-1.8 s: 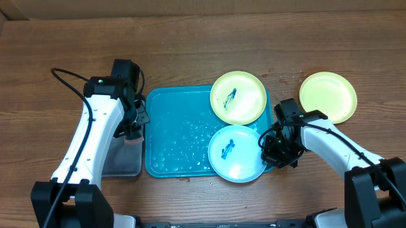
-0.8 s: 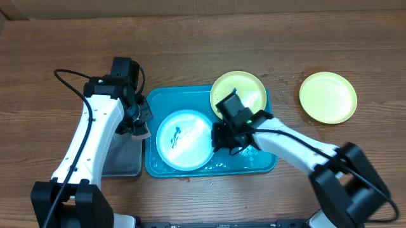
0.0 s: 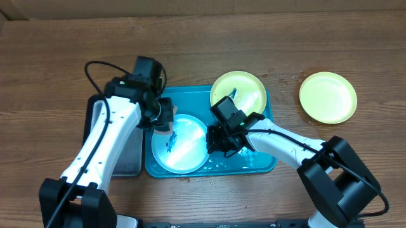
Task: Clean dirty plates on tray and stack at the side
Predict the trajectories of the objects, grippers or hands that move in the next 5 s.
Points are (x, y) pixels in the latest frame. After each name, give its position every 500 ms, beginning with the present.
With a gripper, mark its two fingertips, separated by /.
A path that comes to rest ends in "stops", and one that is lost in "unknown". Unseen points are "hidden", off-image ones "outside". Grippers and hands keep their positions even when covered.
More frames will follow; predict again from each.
light blue plate: (181, 144) (187, 136) (185, 144) (185, 144) (186, 144) (184, 144) (180, 145) (183, 146) (187, 145) (184, 140) (184, 145)
pink and green sponge: (164, 126) (162, 130) (162, 131) (166, 149) (185, 150) (188, 150) (170, 149) (176, 153) (199, 153) (186, 142) (174, 149)
robot's left gripper: (163, 120)/(163, 120) (162, 123)/(162, 123) (163, 124)/(163, 124) (167, 143)/(167, 143) (194, 145)/(194, 145) (195, 145)/(195, 145) (161, 145)/(161, 145) (177, 150)/(177, 150) (202, 147)/(202, 147) (185, 136)/(185, 136) (163, 140)/(163, 140)
robot's right gripper: (211, 146)/(211, 146) (215, 134)/(216, 134) (213, 143)/(213, 143) (212, 143)/(212, 143) (213, 143)/(213, 143) (214, 143)/(214, 143) (210, 145)/(210, 145) (214, 144)/(214, 144) (215, 144)/(215, 144) (212, 143)/(212, 143) (212, 144)/(212, 144)

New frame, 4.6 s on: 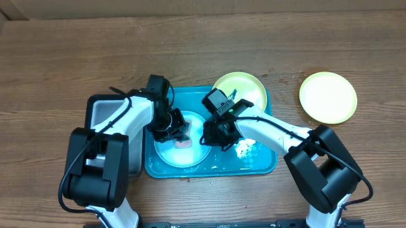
light blue plate: (183, 139) (184, 146) (185, 148) (185, 148) (185, 148) (188, 135) (193, 116) (203, 101) (199, 100) (192, 103) (190, 103)
pink and green sponge: (183, 140) (171, 151) (181, 150) (193, 144) (167, 138) (137, 146) (114, 157) (114, 156) (115, 150) (115, 144) (110, 146)
robot's left gripper: (180, 135)/(180, 135) (163, 146)/(163, 146) (190, 151)/(190, 151) (196, 141)/(196, 141) (168, 131)/(168, 131) (118, 151)/(118, 151) (108, 149)/(108, 149) (108, 148)/(109, 148) (110, 142)/(111, 142) (103, 137)/(103, 136) (100, 142)/(100, 142)
robot's right gripper: (212, 143)/(212, 143) (212, 145)/(212, 145) (213, 146)/(213, 146) (214, 147)/(214, 147) (214, 147)/(214, 147) (215, 143)/(215, 143) (226, 111)/(226, 111) (239, 94)/(239, 94) (229, 99)/(230, 99) (220, 98)/(220, 98) (212, 98)/(212, 98)

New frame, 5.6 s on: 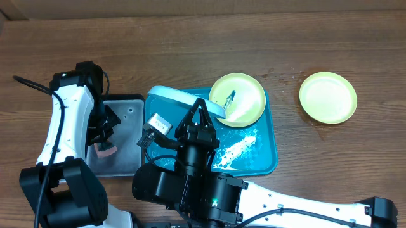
light blue plate: (187, 102) (191, 102) (191, 90) (191, 88) (203, 86) (214, 84) (222, 81) (221, 82) (213, 77) (201, 92) (233, 88)
robot's right gripper: (203, 103)/(203, 103) (203, 102)/(203, 102) (207, 87)/(207, 87) (204, 90)/(204, 89) (211, 107)/(211, 107) (268, 92)/(268, 92) (249, 83)/(249, 83) (243, 83)/(243, 83) (233, 79)/(233, 79) (218, 85)/(218, 85) (240, 96)/(240, 96)

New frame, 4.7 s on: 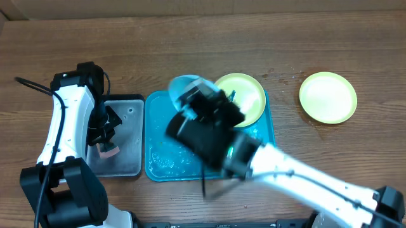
light blue plate: (196, 98) (258, 82) (319, 65) (331, 98) stops
yellow plate: (237, 100) (237, 100) (237, 100) (237, 100) (237, 100) (237, 100) (237, 100) (236, 100) (232, 102) (226, 106) (219, 116)
pink and green sponge: (108, 150) (108, 150) (108, 150) (108, 150) (108, 150) (108, 150) (108, 150) (108, 151) (107, 150) (109, 148) (121, 142)
robot's left gripper: (105, 142)/(105, 142) (105, 142)/(105, 142) (105, 142)/(105, 142) (105, 142)/(105, 142) (105, 141)/(105, 141) (105, 141)/(105, 141) (105, 142)/(105, 142) (105, 143)/(105, 143) (105, 143)/(105, 143) (102, 136)/(102, 136) (118, 135)/(118, 135)
robot's right gripper: (225, 94)/(225, 94) (263, 87)/(263, 87) (344, 90)/(344, 90) (349, 119)/(349, 119) (342, 107)/(348, 114) (291, 75)/(303, 78) (262, 93)/(271, 93) (259, 98)/(267, 99) (252, 105)/(256, 105) (251, 115)/(251, 115) (245, 120)/(245, 120)

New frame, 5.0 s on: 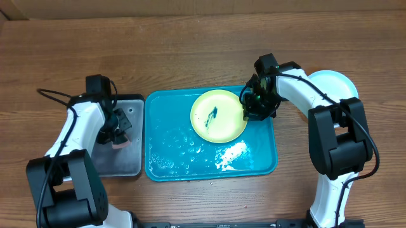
yellow plate: (219, 116) (219, 116) (219, 117) (200, 125) (202, 126) stops
pink and green sponge: (121, 142) (124, 143) (118, 118) (164, 108) (181, 120) (196, 133) (210, 132) (199, 125) (196, 127) (213, 139) (193, 134)
robot's left gripper: (118, 135)/(118, 135) (123, 138)/(123, 138) (113, 115)/(114, 115) (162, 110)/(162, 110) (178, 120)/(178, 120) (200, 128)/(201, 128) (219, 130)/(219, 130) (187, 119)/(187, 119) (203, 125)/(203, 125) (221, 135)/(221, 135) (192, 130)/(192, 130)
robot's right gripper: (245, 120)/(245, 120) (245, 120)/(245, 120) (245, 120)/(245, 120) (227, 125)/(227, 125) (230, 129)/(231, 129) (232, 130)/(233, 130) stops

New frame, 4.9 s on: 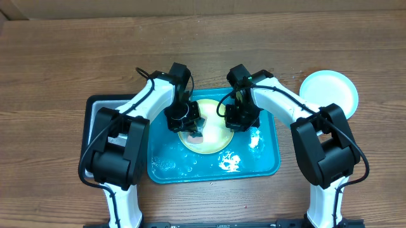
yellow plate: (206, 126) (205, 126) (205, 126) (206, 126) (208, 123) (214, 114) (220, 106) (222, 100) (219, 98) (214, 93) (209, 89)
pink and green sponge: (196, 134) (190, 131) (202, 128) (211, 134) (191, 138) (165, 133) (138, 127) (123, 121) (123, 116) (121, 130) (118, 145)
robot's left gripper: (195, 130)/(195, 130) (184, 131)/(184, 131) (207, 115)/(207, 115) (216, 140)/(216, 140) (188, 139)/(189, 139) (167, 116)/(167, 116) (126, 122)/(126, 122) (123, 113)/(123, 113) (120, 108)/(120, 108) (118, 131)/(118, 131) (115, 142)/(115, 142)
robot's right gripper: (234, 131)/(234, 131) (233, 131)/(233, 131) (233, 131)/(234, 131) (234, 131)/(234, 131) (234, 131)/(234, 131) (233, 131)/(234, 131) (244, 107)/(244, 107) (252, 89)/(252, 89) (246, 85)/(246, 85) (246, 85)/(246, 85) (228, 77)/(228, 77)

